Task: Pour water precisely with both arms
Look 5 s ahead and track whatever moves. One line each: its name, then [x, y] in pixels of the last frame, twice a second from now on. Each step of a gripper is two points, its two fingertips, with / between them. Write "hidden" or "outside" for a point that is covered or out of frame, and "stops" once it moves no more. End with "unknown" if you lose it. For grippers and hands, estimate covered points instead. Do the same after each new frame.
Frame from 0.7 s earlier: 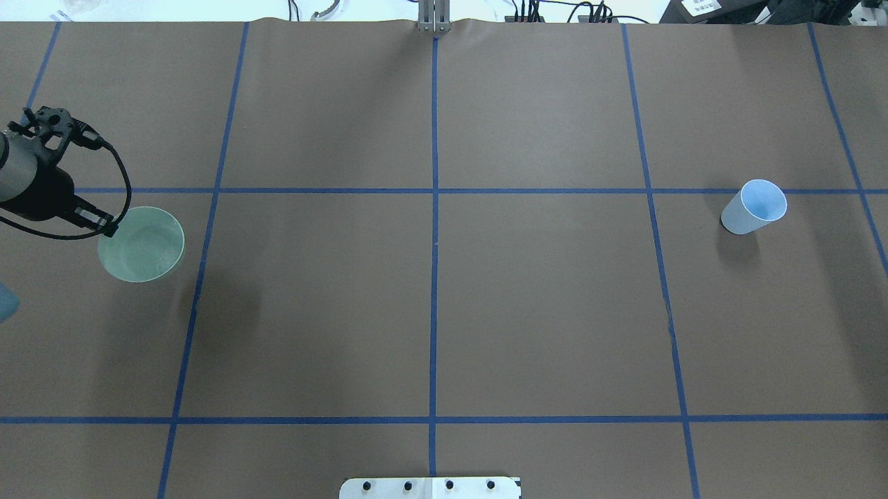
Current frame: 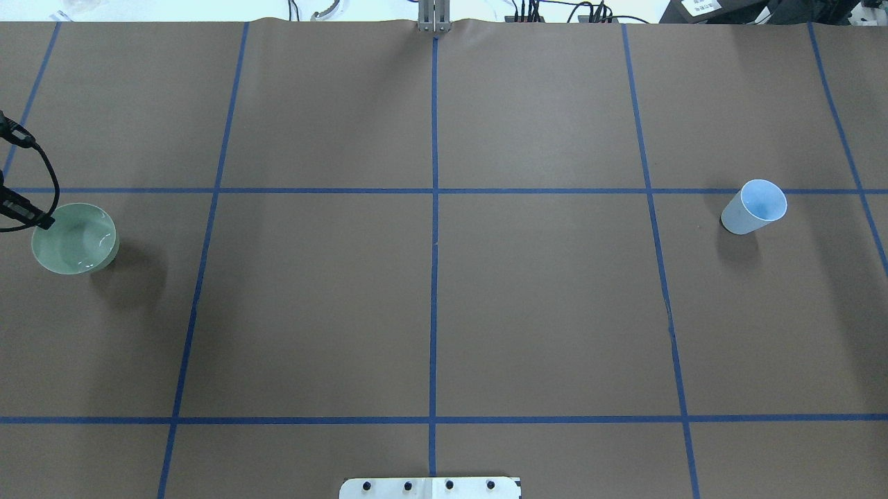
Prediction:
robot's left gripper: [49, 223]/[50, 224] [44, 220]/[53, 226] outside/[25, 190] outside outside outside outside outside outside outside outside

